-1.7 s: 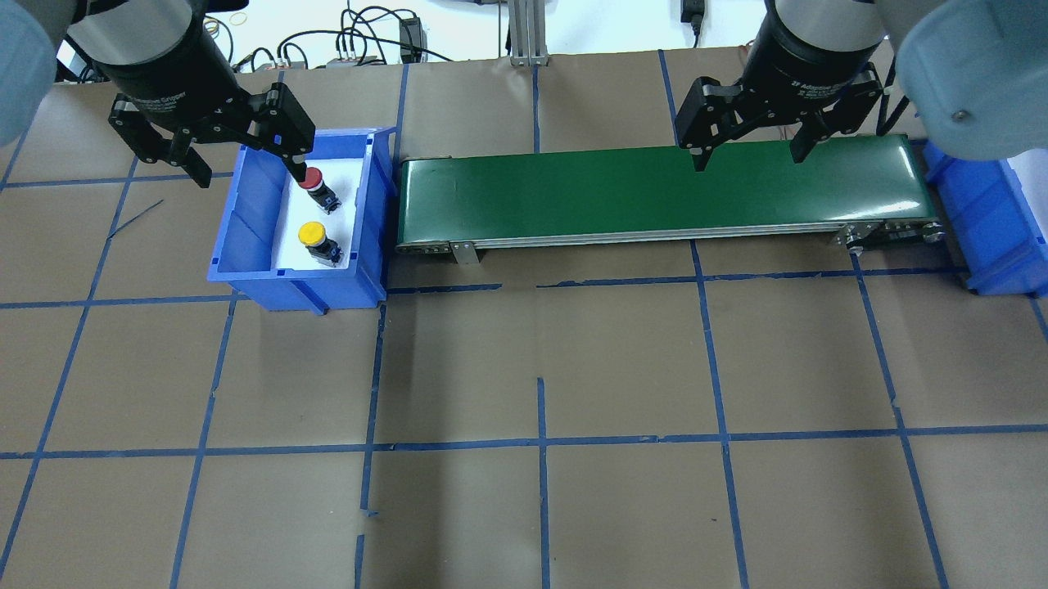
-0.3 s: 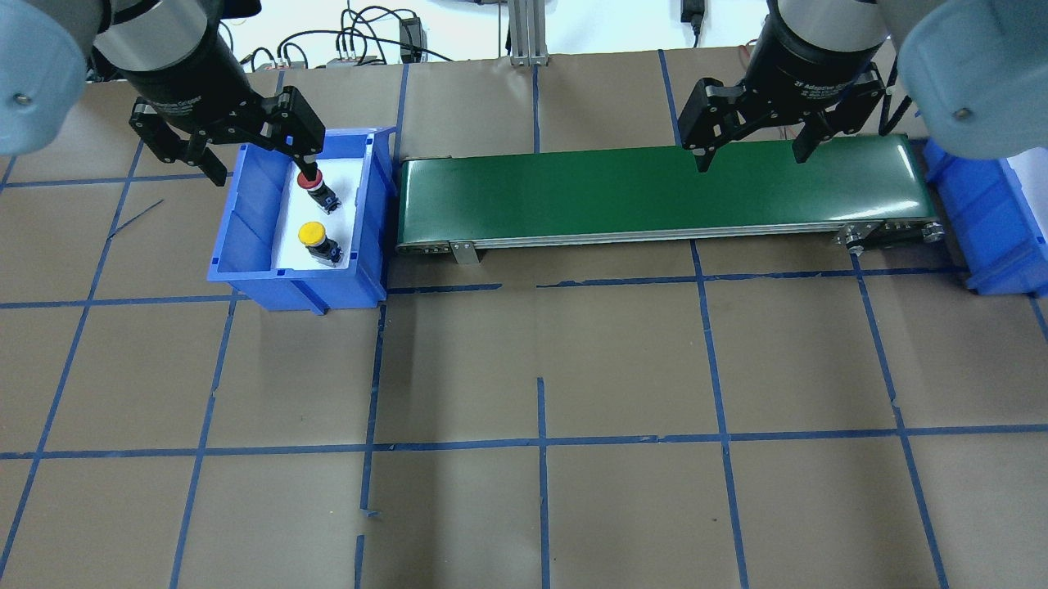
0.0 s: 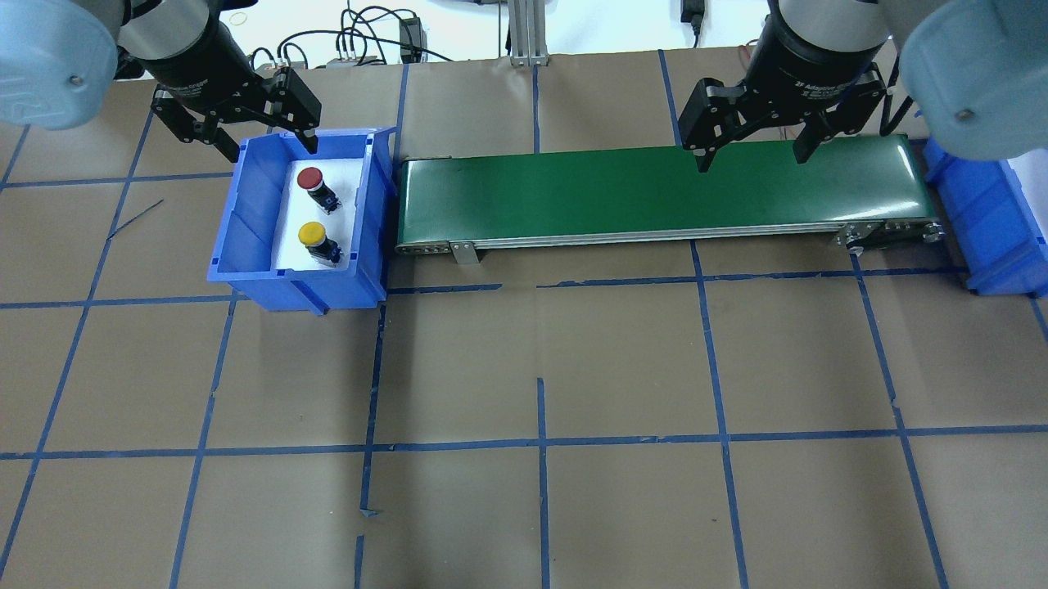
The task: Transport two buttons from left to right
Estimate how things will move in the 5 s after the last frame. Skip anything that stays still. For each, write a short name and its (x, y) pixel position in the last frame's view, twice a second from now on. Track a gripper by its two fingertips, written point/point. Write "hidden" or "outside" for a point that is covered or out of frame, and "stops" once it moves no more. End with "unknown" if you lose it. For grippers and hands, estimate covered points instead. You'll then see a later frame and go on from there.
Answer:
yellow push button: (319, 244) (319, 244) (319, 244) (319, 244) (319, 243) (313, 234) (290, 210) (295, 174) (365, 155) (409, 161) (436, 175)
robot's left gripper: (239, 156)/(312, 148) (247, 179)/(309, 171) (264, 220)/(322, 214) (272, 228)/(329, 223) (285, 243)/(338, 236) (299, 239)/(324, 236) (271, 211)/(299, 209) (274, 174)/(303, 169) (355, 155)/(382, 144) (407, 162)/(431, 151) (423, 178)/(448, 168)

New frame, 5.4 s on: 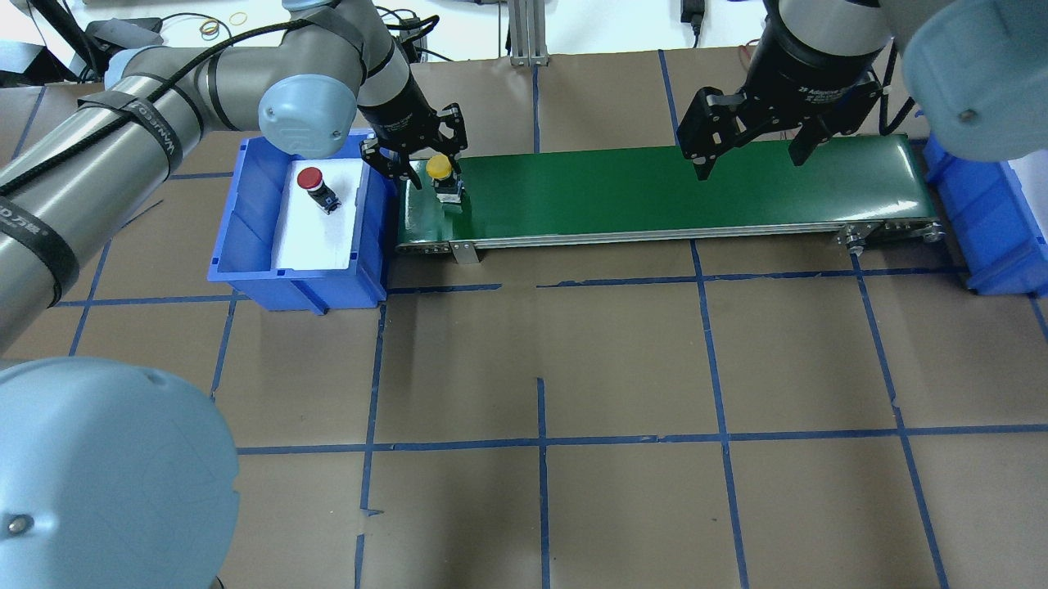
yellow push button: (444, 180) (455, 181) (462, 180) (471, 179) (480, 178) (490, 178) (501, 177) (510, 176) (519, 176) (527, 175) (538, 175)
robot's left gripper: (420, 181)/(454, 168) (391, 156)/(449, 133) (318, 139)/(377, 125) (277, 148)/(334, 150) (281, 175)/(331, 189) (288, 165)/(332, 187) (293, 155)/(332, 184) (297, 158)/(330, 188) (294, 165)/(322, 190) (295, 169)/(319, 189) (296, 174)/(321, 192)
robot's right gripper: (703, 172)/(790, 159) (706, 165)/(793, 153) (723, 159)/(813, 148) (739, 150)/(830, 139) (737, 156)/(827, 146) (741, 157)/(833, 148) (743, 157)/(835, 147) (743, 160)/(835, 151) (744, 166)/(836, 157) stops

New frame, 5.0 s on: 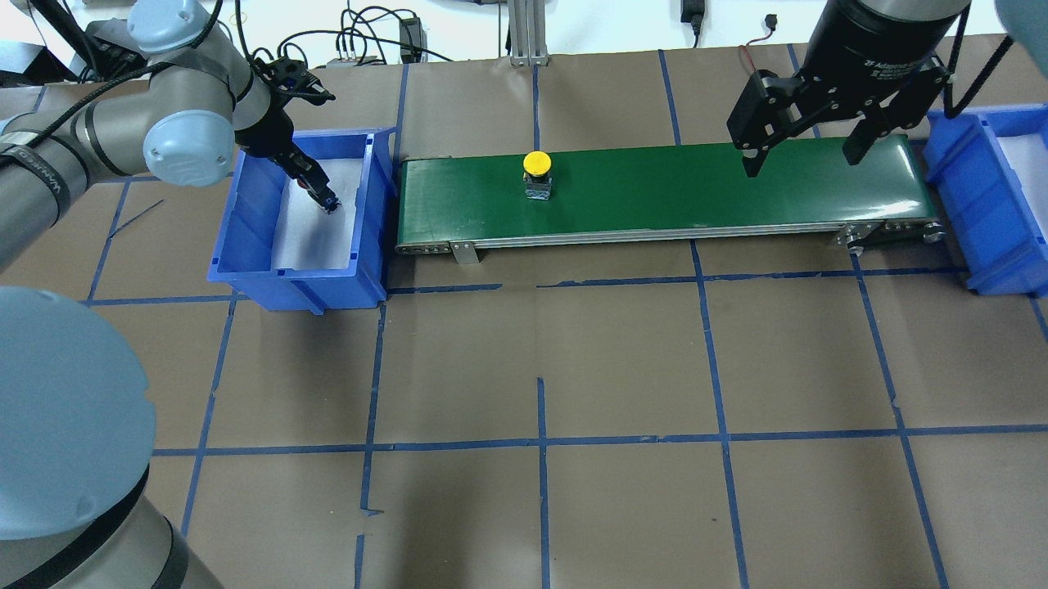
yellow push button: (537, 175) (547, 175) (556, 173) (565, 173) (575, 173) (584, 173) (594, 172) (603, 172) (611, 172) (621, 170) (629, 170)
red push button: (318, 190) (316, 188) (306, 176) (311, 167) (349, 167) (389, 171) (429, 176) (459, 178) (468, 178) (477, 178) (485, 177)
robot's left gripper: (296, 173)/(322, 191) (297, 176)/(316, 188) (285, 163)/(305, 174) (273, 157)/(299, 159) (339, 161)/(367, 157) (402, 160)/(428, 152) (429, 172)/(454, 166) (417, 175)/(466, 163) (349, 157)/(415, 146) (224, 187)/(303, 178) (198, 201)/(283, 193)

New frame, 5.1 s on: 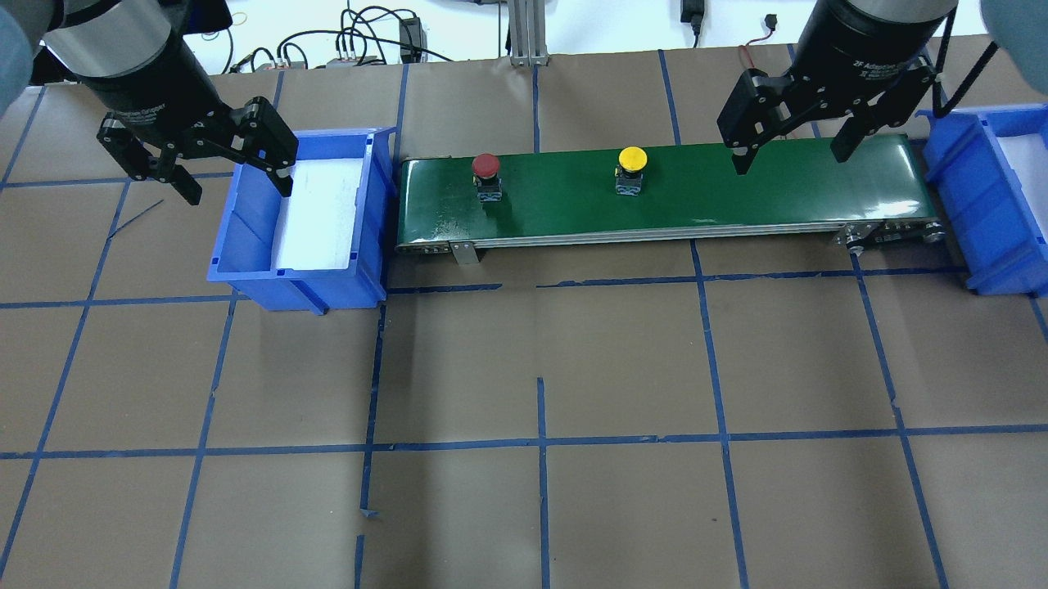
yellow push button: (630, 170) (639, 170) (649, 170) (658, 169) (663, 168) (673, 168) (683, 167) (693, 167) (701, 167) (711, 167) (716, 167)
red push button: (486, 177) (495, 177) (505, 177) (514, 177) (519, 177) (529, 176) (539, 176) (549, 175) (557, 173) (566, 173) (571, 173)
robot's right gripper: (741, 167)/(832, 156) (744, 169)/(835, 158) (766, 153)/(857, 146) (793, 104)/(871, 93) (810, 119)/(866, 93) (836, 140)/(870, 105) (846, 156)/(863, 112) (848, 158)/(857, 112) (848, 161)/(858, 115) stops

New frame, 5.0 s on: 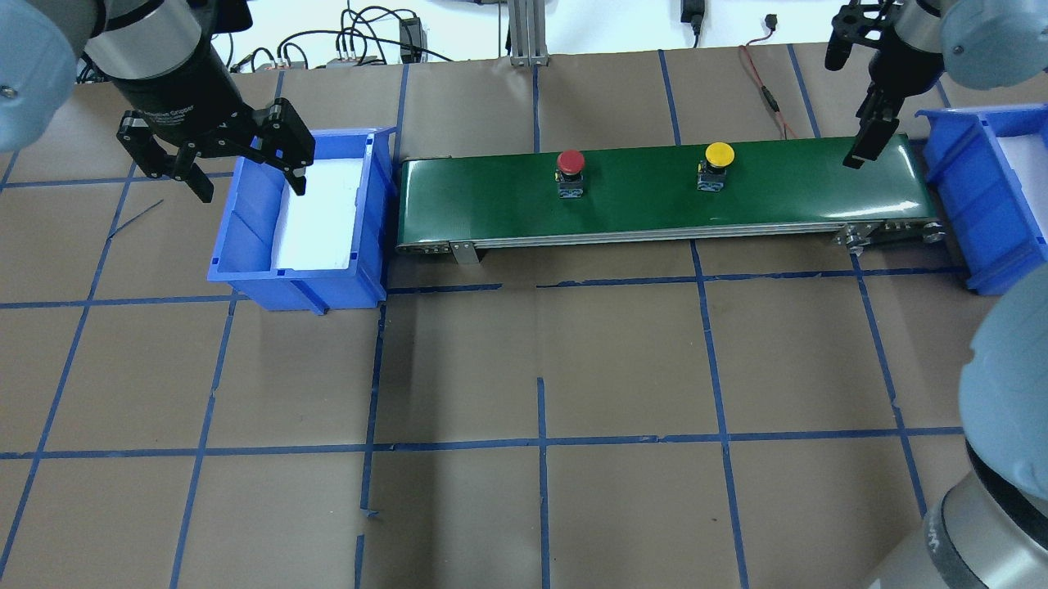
yellow push button: (716, 167) (727, 165) (734, 165) (740, 165) (753, 164) (760, 164) (770, 163) (779, 162) (788, 162) (797, 162) (806, 160)
red push button: (570, 173) (583, 173) (589, 173) (594, 172) (609, 172) (616, 172) (624, 170) (634, 170) (644, 170) (652, 170) (660, 169)
robot's right gripper: (852, 163)/(865, 117) (850, 166)/(864, 120) (850, 171)/(864, 126) (853, 170)/(867, 124) (854, 173)/(867, 127) (870, 176)/(880, 130) (888, 168)/(893, 120) (893, 168)/(892, 118) (890, 173)/(872, 124) (878, 184)/(860, 135) (872, 183)/(859, 134)

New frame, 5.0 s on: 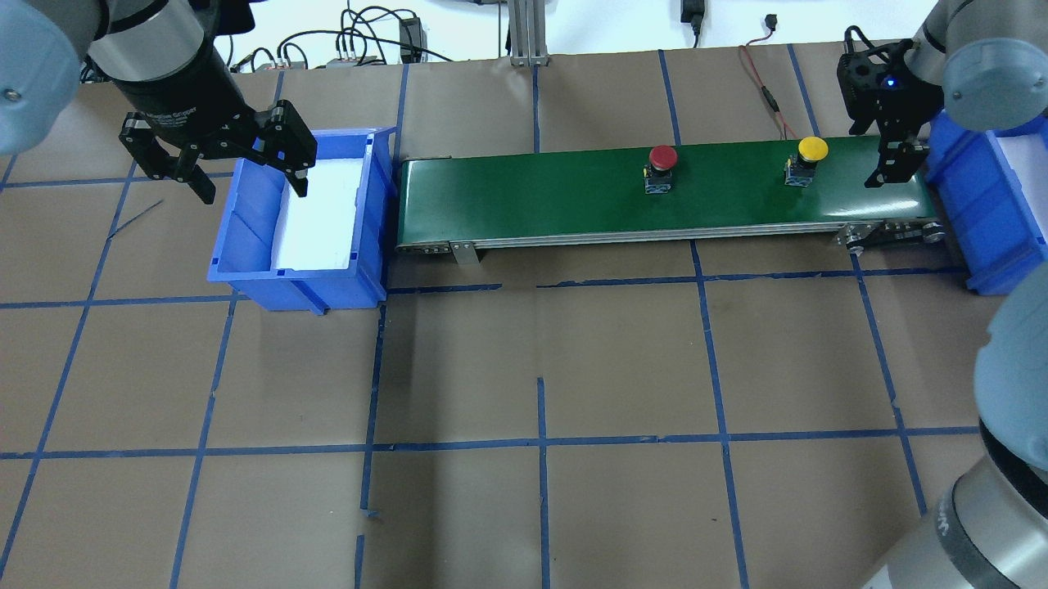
yellow push button: (806, 160) (812, 160) (823, 160) (832, 158) (851, 148) (954, 105) hidden hidden hidden (1046, 196) (1046, 196)
red push button: (660, 169) (666, 169) (677, 168) (687, 167) (696, 167) (705, 166) (714, 165) (723, 165) (731, 164) (740, 164) (748, 164)
robot's right gripper: (873, 183)/(859, 134) (863, 182)/(849, 133) (851, 180)/(837, 132) (843, 179)/(830, 135) (842, 162)/(836, 140) (925, 114)/(918, 92) outside outside outside outside (949, 170)/(924, 118)

